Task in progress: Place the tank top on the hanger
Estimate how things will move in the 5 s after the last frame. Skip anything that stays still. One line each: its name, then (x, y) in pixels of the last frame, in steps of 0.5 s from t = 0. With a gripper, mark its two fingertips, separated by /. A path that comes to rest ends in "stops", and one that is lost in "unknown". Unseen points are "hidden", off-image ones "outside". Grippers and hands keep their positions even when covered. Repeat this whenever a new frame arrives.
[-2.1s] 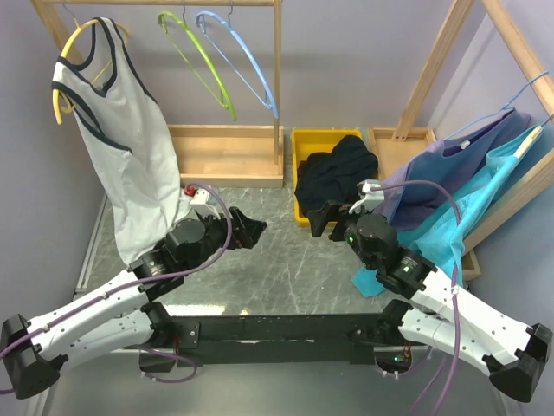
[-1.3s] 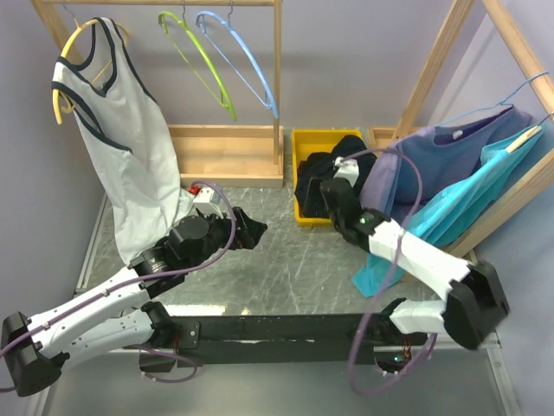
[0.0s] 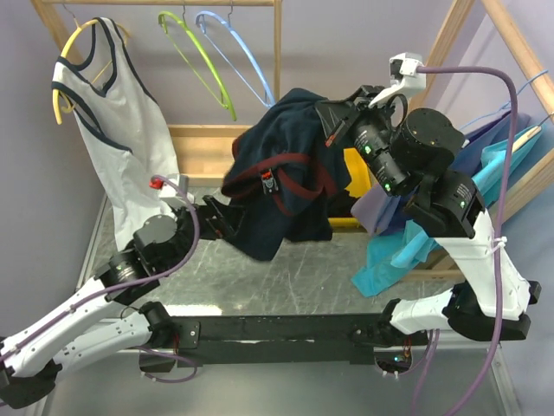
navy tank top with red trim: (284, 173) (286, 252) (286, 252) (286, 252) (286, 252) (280, 240) (257, 178) (256, 193) (256, 244) stops
robot's left gripper: (218, 207)/(244, 207) (220, 224)/(232, 223) (207, 250)/(221, 243) (222, 241)/(222, 241) (213, 234)/(213, 234) (201, 195)/(201, 195) (146, 57)/(146, 57) (201, 130)/(201, 130) (213, 232)/(225, 230) (177, 114)/(198, 105) (203, 69)/(227, 63)
robot's right gripper: (317, 102)/(317, 102) (295, 208)/(315, 207) (289, 243)/(307, 241) (285, 250)/(305, 246) (258, 254)/(279, 248) (271, 214)/(271, 214) (350, 59)/(350, 59) (314, 167)/(314, 167) (290, 260)/(309, 257) (285, 237)/(309, 233) (286, 241)/(311, 236)

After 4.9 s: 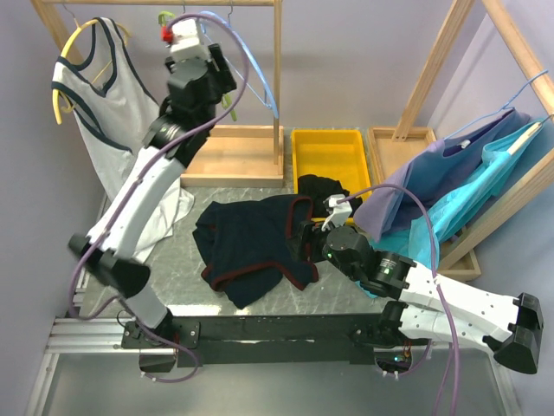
green hanger: (197, 62) (196, 62) (190, 56) (176, 72) (181, 135) (213, 209) (217, 244) (216, 255) (218, 262) (222, 263) (225, 257)
robot's left gripper: (200, 71)/(224, 64) (204, 72)/(216, 69) (208, 72)/(211, 71) (185, 78)/(188, 77) (182, 149)/(184, 148) (198, 227)/(200, 228) (199, 264)/(200, 265) (194, 274)/(196, 276) (198, 280)/(200, 282) (202, 281)/(203, 284) (196, 274)/(198, 276)
robot's right gripper: (286, 241)/(311, 236) (285, 242)/(310, 236) (285, 242)/(309, 236) (283, 242)/(308, 236) (282, 243)/(307, 235) (288, 225)/(309, 217) (297, 282)/(309, 277) (289, 287)/(305, 280) (299, 268)/(300, 268) (298, 247)/(299, 247) (300, 240)/(300, 240)

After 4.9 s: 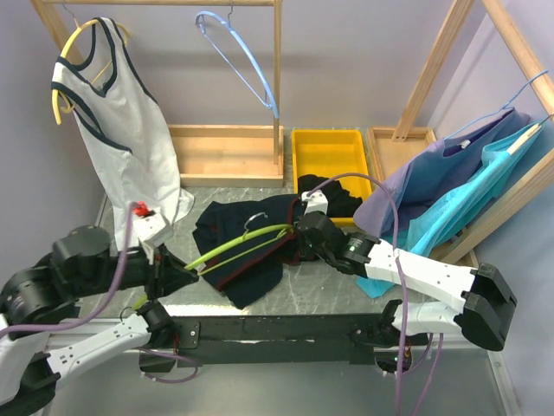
navy tank top with red trim: (255, 244) (257, 243) (260, 243) (262, 243) (262, 243) (266, 244) stops
green hanger: (225, 255) (226, 262) (243, 253) (253, 248) (264, 243) (275, 240) (273, 224) (275, 221) (278, 222) (283, 229) (289, 241)
robot's left gripper: (198, 274)/(200, 276) (204, 278)/(205, 280) (225, 268)/(226, 270) (235, 264)/(236, 266) (243, 262)/(245, 264) (258, 260)/(259, 262) (256, 253)/(257, 255) (257, 244)/(259, 245) (262, 244)/(264, 245) (263, 243)/(269, 249) (229, 236)/(242, 237)
robot's right gripper: (299, 239)/(299, 239) (304, 235)/(304, 235) (308, 229)/(308, 229) (299, 217)/(299, 217) (291, 217)/(292, 216) (301, 211)/(320, 205) (307, 204)/(328, 201) (295, 211)/(314, 202) (274, 206)/(293, 197) (290, 200)/(290, 200) (300, 210)/(301, 210)

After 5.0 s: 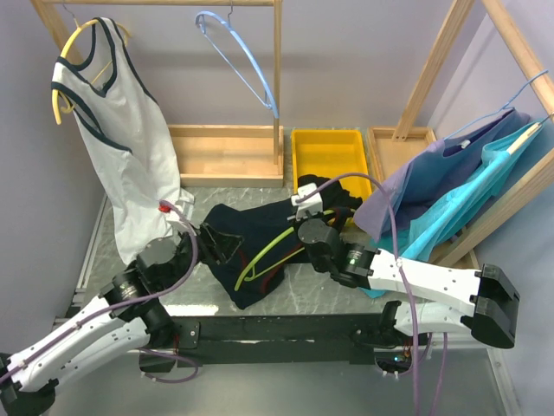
navy tank top with red trim: (270, 244) (268, 245) (268, 245) (268, 245) (269, 244) (271, 244) (273, 244) (270, 243) (266, 235) (266, 216) (272, 226)
green hanger: (289, 241) (290, 250) (293, 252) (292, 250) (294, 240) (299, 234) (305, 230) (299, 214) (281, 198) (259, 161) (269, 172)
robot's left gripper: (229, 236)/(242, 237) (240, 267)/(258, 269) (253, 274)/(270, 279) (261, 267)/(261, 267) (249, 264)/(249, 264) (243, 261)/(243, 261) (240, 264)/(240, 264) (249, 242)/(249, 242) (257, 197)/(257, 197) (228, 131)/(247, 136) (159, 117)/(180, 133)
robot's right gripper: (300, 210)/(301, 210) (302, 220)/(303, 219) (303, 222)/(304, 221) (305, 221)/(306, 220) (312, 208)/(313, 208) (316, 203)/(317, 203) (325, 198)/(326, 198) (321, 191)/(322, 191) (293, 168)/(294, 167) (277, 119)/(278, 119) (303, 91)/(304, 91)

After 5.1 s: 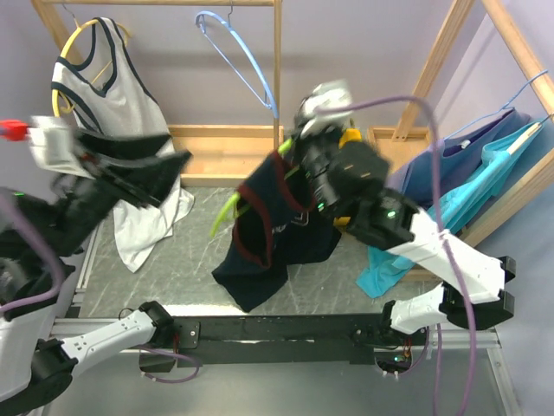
navy tank top with red trim: (273, 227) (271, 236) (271, 237) (271, 237) (267, 234) (261, 226) (215, 188) (184, 158) (186, 170) (183, 170) (173, 143)
green hanger: (270, 173) (265, 202) (260, 207) (257, 205) (242, 201) (223, 190) (160, 138) (153, 110) (175, 135) (163, 126) (140, 71)
robot's left gripper: (174, 134)/(193, 150) (220, 215)/(236, 229) (233, 221)/(244, 230) (237, 230)/(239, 231) (222, 229)/(224, 230) (214, 222)/(217, 223) (153, 178)/(156, 178) (148, 123)/(153, 123) (187, 177)/(191, 177) (164, 137)/(167, 137) (141, 84)/(144, 83)
robot's right gripper: (295, 116)/(296, 116) (266, 168)/(267, 168) (258, 171)/(260, 170) (255, 169)/(256, 169) (229, 173)/(258, 157) (267, 154)/(303, 136) (275, 171)/(311, 156) (277, 169)/(312, 155) (271, 196)/(303, 181) (269, 215)/(298, 199) (261, 222)/(288, 204)

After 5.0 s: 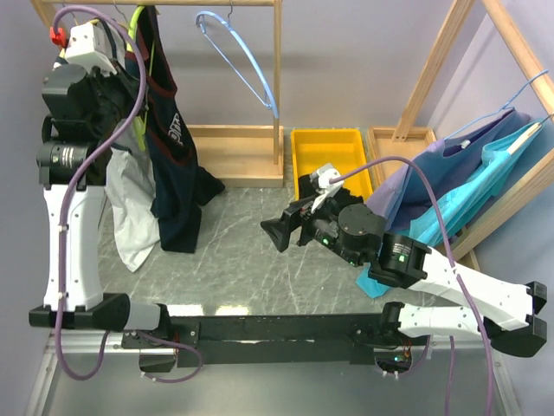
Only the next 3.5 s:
navy tank top with red trim: (173, 143) (172, 140) (171, 139) (170, 139) (169, 140) (165, 139) (161, 136) (161, 136)
green hanger: (140, 72) (136, 65) (132, 60) (130, 60) (129, 64) (125, 67) stops
robot's left gripper: (141, 85)/(145, 84) (136, 73)/(139, 73) (133, 70)/(135, 69) (131, 73)/(133, 72) (128, 75)/(134, 73) (99, 79)/(132, 69) (166, 125)/(195, 126) (242, 229)/(267, 236)
robot's right gripper: (262, 221)/(289, 204) (254, 228)/(280, 209) (249, 230)/(275, 211) (245, 232)/(271, 214) (242, 233)/(268, 216) (241, 233)/(268, 216) (261, 224)/(289, 211) (292, 235)/(321, 228)

